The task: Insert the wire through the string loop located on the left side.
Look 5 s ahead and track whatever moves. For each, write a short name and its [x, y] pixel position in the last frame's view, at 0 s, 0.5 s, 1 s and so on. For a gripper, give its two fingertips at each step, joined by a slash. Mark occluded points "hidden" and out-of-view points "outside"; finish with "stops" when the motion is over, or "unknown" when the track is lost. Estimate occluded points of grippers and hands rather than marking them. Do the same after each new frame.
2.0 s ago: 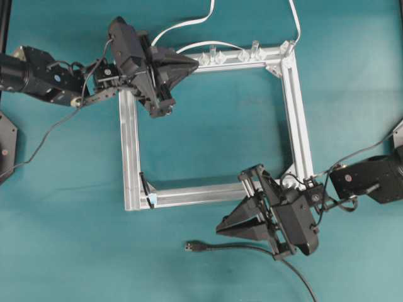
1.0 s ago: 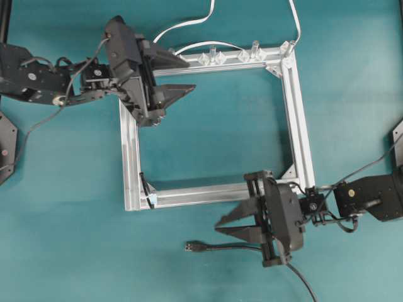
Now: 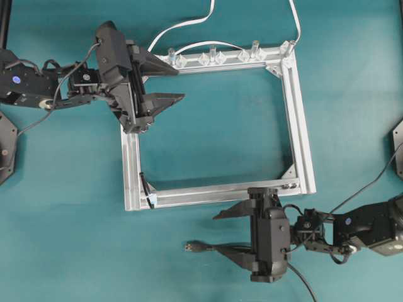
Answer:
black USB cable: [259, 250] [259, 250] [259, 250] [259, 251] [257, 255] [257, 254] [262, 248] [266, 242] [268, 233] [268, 224] [268, 215]
robot's left gripper: [176, 67]/[185, 101] [175, 70]/[184, 105] [175, 71]/[184, 105] [177, 79]/[185, 114] [177, 82]/[184, 117] stops
robot's right gripper: [214, 253]/[215, 216] [215, 263]/[215, 227] [215, 267]/[214, 233] [212, 266]/[211, 232] [211, 251]/[211, 248] [211, 249]/[211, 246] [213, 240]/[213, 237] [210, 233]/[210, 229] [209, 227]/[208, 223] [207, 218]/[206, 214] [203, 204]/[203, 200]

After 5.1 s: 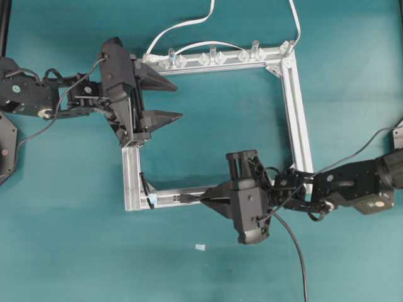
black USB cable: [268, 213] [268, 213] [268, 212] [268, 211] [268, 211] [268, 211] [268, 211] [268, 211] [266, 212] [259, 212] [249, 211]
robot's left gripper: [175, 84]/[182, 119] [173, 83]/[180, 118] [172, 84]/[179, 119] [163, 93]/[169, 128] [145, 112]/[148, 147] [129, 129]/[128, 166] [117, 154]/[113, 190] [117, 158]/[112, 194] stops
robot's right gripper: [202, 201]/[202, 198] [201, 199]/[201, 196] [201, 199]/[201, 195] [201, 199]/[201, 195] [201, 199]/[201, 195] [201, 199]/[201, 195] [201, 199]/[201, 195] [201, 199]/[201, 195] [201, 199]/[200, 195] [190, 202]/[190, 198] [181, 197]/[181, 194]

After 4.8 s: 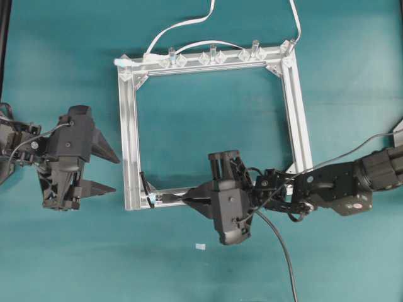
black USB cable: [251, 211] [244, 210] [237, 209] [232, 209] [227, 209] stops
robot's left gripper: [117, 158]/[112, 194] [118, 158]/[113, 194] [118, 158]/[113, 194] [117, 159]/[112, 195] [117, 160]/[112, 197] [121, 169]/[115, 206] [145, 183]/[141, 219] [144, 187]/[140, 219] [142, 195]/[141, 209] stops
robot's right gripper: [184, 202]/[184, 198] [177, 197]/[176, 193] [169, 199]/[169, 195] [164, 199]/[164, 195] [157, 200]/[157, 196] [157, 201]/[157, 197] [157, 201]/[157, 197] [157, 201]/[157, 197] [156, 201]/[156, 197] [156, 214]/[156, 180] [156, 219]/[156, 175]

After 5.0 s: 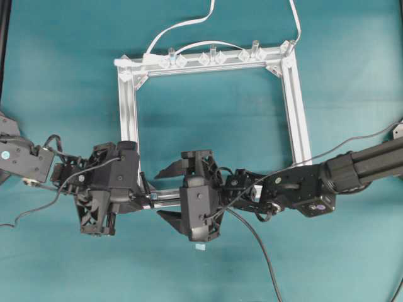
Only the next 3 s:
black USB cable: [227, 209] [223, 217] [219, 231] stops
robot's left gripper: [142, 196]/[140, 209] [117, 190]/[115, 203] [89, 190]/[86, 203] [89, 190]/[86, 204] [91, 178]/[84, 217] [97, 174]/[89, 214] [91, 155]/[84, 196]
robot's right gripper: [156, 219]/[156, 175] [155, 219]/[156, 174] [155, 219]/[156, 175] [155, 219]/[156, 174] [156, 218]/[156, 174] [153, 209]/[154, 163] [160, 191]/[164, 144]

